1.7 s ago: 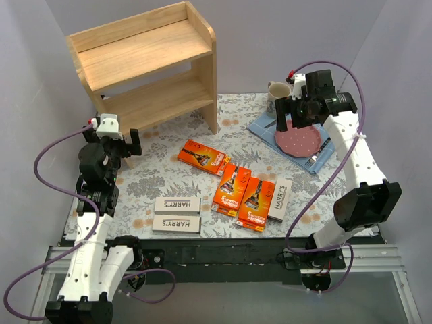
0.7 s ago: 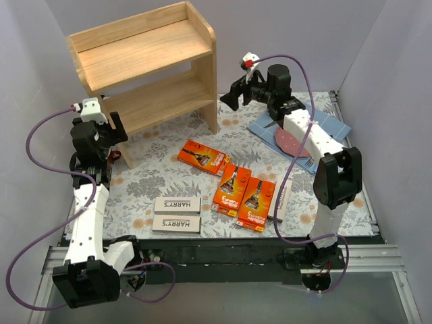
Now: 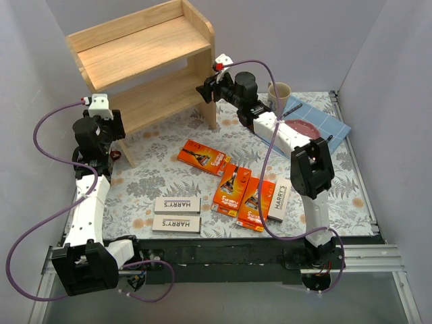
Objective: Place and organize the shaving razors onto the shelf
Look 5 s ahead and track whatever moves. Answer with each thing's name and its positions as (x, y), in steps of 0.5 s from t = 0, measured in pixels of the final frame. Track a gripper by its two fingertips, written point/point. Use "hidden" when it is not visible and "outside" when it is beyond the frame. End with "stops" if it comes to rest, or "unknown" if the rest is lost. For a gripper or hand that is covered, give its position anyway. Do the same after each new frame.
wooden shelf: (146, 74) (146, 74) (151, 73) (173, 71) (196, 70) stops
robot's left gripper: (106, 119)/(120, 119) (106, 118)/(114, 117) (107, 117)/(115, 117) (129, 103)/(136, 104) (143, 96)/(149, 97) (131, 114)/(158, 118) (160, 163)/(179, 167) (210, 210)/(219, 212) (222, 222)/(231, 220) (233, 222)/(239, 221) (239, 223)/(240, 222)
robot's right gripper: (198, 87)/(208, 79) (205, 86)/(219, 76) (206, 78)/(210, 75) (234, 84)/(238, 82) (249, 96)/(255, 94) (245, 105)/(262, 94) (247, 174)/(256, 161) (254, 200)/(261, 194) (256, 203)/(264, 202) stops

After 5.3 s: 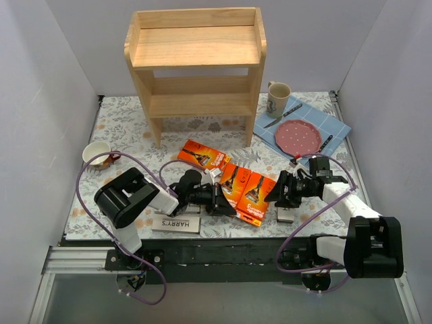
orange Gillette razor box: (256, 198) (257, 193) (249, 167) (237, 130) (232, 120) (237, 111) (237, 102) (238, 95) stops
white Harry's razor box: (178, 205) (178, 205) (178, 205) (178, 205) (178, 205) (178, 205) (178, 205) (178, 205) (178, 205) (178, 205) (168, 206)
robot's left gripper: (236, 213)/(237, 213) (242, 209)/(243, 208) (237, 200)/(242, 200) (218, 170)/(222, 173) (220, 164)/(220, 165) (227, 143)/(228, 144) (232, 134)/(233, 135) (231, 121)/(232, 122) (230, 121)/(232, 122) (208, 165)/(218, 169) (203, 211)/(212, 210)
robot's right gripper: (264, 199)/(274, 204) (260, 197)/(266, 207) (263, 175)/(265, 177) (244, 134)/(245, 135) (239, 124)/(240, 126) (240, 114)/(245, 119) (242, 112)/(250, 119) (253, 108)/(259, 114) (255, 114)/(262, 119) (251, 161)/(259, 167) (241, 192)/(249, 198)

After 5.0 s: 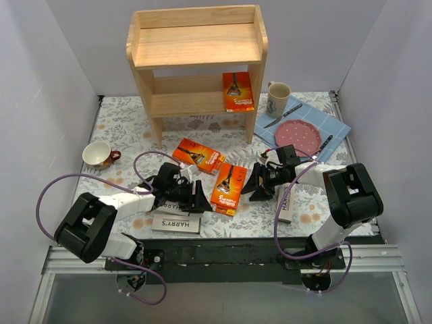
orange Gillette razor box: (228, 189) (228, 189) (228, 189) (236, 188) (235, 187) (235, 177) (232, 174) (230, 161) (215, 139) (205, 114) (200, 110)
robot's left gripper: (204, 211)/(212, 209) (208, 205)/(216, 203) (212, 209)/(213, 209) (223, 205)/(223, 205) (222, 208)/(227, 206) (221, 199)/(227, 195) (226, 193)/(228, 191) (222, 181)/(223, 180) (200, 160)/(201, 159) (196, 132)/(196, 130) (193, 129)/(194, 126)
robot's right gripper: (241, 192)/(249, 198) (241, 192)/(249, 197) (242, 194)/(249, 199) (239, 192)/(246, 200) (242, 190)/(244, 192) (243, 181)/(244, 183) (239, 177)/(241, 179) (246, 158)/(250, 163) (256, 155)/(262, 158) (259, 158)/(265, 160) (237, 149)/(242, 146)

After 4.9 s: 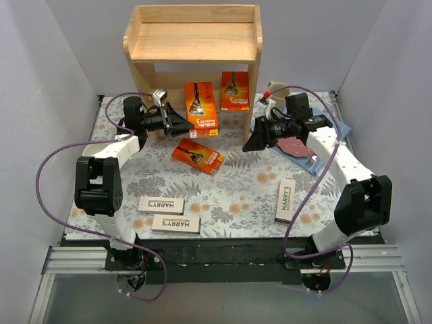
orange Gillette razor box: (200, 109) (198, 114) (196, 112) (194, 111) (194, 111) (194, 107) (193, 98) (194, 95) stops
robot's left gripper: (193, 129)/(194, 126) (190, 132)/(191, 129) (189, 130)/(189, 125) (188, 128)/(189, 123) (186, 131)/(187, 122) (184, 129)/(186, 119) (181, 128)/(182, 116) (174, 131)/(177, 120) (141, 111)/(158, 110) (133, 92)/(145, 91) (152, 87)/(154, 88)
robot's right gripper: (242, 149)/(247, 147) (216, 144)/(217, 142) (200, 139)/(200, 138) (195, 144)/(195, 144) (187, 135)/(187, 135) (184, 126)/(184, 126) (185, 113)/(185, 113) (183, 108)/(183, 108) (197, 121)/(206, 110) (233, 105)/(252, 96) (243, 100)/(262, 93)

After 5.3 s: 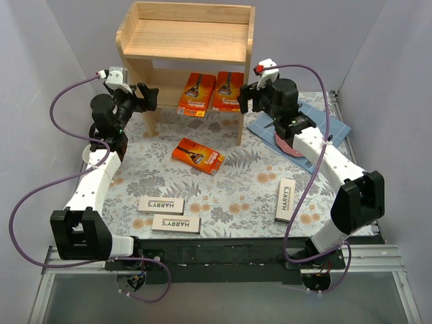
orange Gillette razor box: (198, 156) (198, 156) (198, 156) (198, 156) (198, 156) (198, 156) (198, 156) (197, 157) (195, 157) (193, 159) (187, 165)
robot's left gripper: (135, 86)/(157, 88) (132, 78)/(147, 78) (124, 80)/(144, 80) (136, 76)/(139, 77) (134, 93)/(139, 93) (134, 120)/(153, 121) (182, 180)/(192, 177) (190, 190)/(198, 183) (192, 185)/(201, 173) (191, 182)/(197, 166) (188, 176)/(189, 172)
robot's right gripper: (238, 97)/(258, 89) (231, 98)/(251, 89) (231, 95)/(251, 87) (235, 92)/(251, 85) (240, 89)/(255, 84) (248, 124)/(264, 117) (224, 171)/(233, 172) (216, 162)/(222, 166) (218, 164)/(218, 164) (209, 167)/(209, 167) (205, 179)/(205, 179)

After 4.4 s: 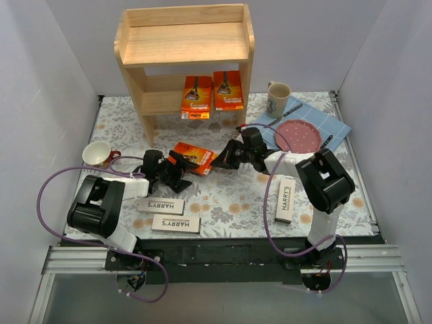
orange Gillette razor box: (194, 158) (187, 166) (185, 161) (168, 138) (154, 120) (155, 127) (156, 134) (162, 136) (163, 134) (165, 132) (170, 131)
robot's left gripper: (191, 182)/(198, 166) (189, 176)/(191, 171) (181, 174)/(183, 170) (158, 145)/(159, 143) (150, 135)/(150, 132) (150, 135)/(150, 132) (152, 146)/(151, 143) (157, 149)/(157, 146) (158, 147)/(157, 144) (138, 146)/(140, 143) (117, 104)/(130, 106)
robot's right gripper: (211, 164)/(211, 164) (206, 178)/(206, 178) (215, 170)/(220, 171) (221, 153)/(225, 151) (220, 153)/(224, 151) (205, 143)/(211, 137) (183, 149)/(190, 144) (174, 149)/(181, 147) (171, 151)/(173, 150) (177, 148)/(179, 148) (182, 146)/(184, 146)

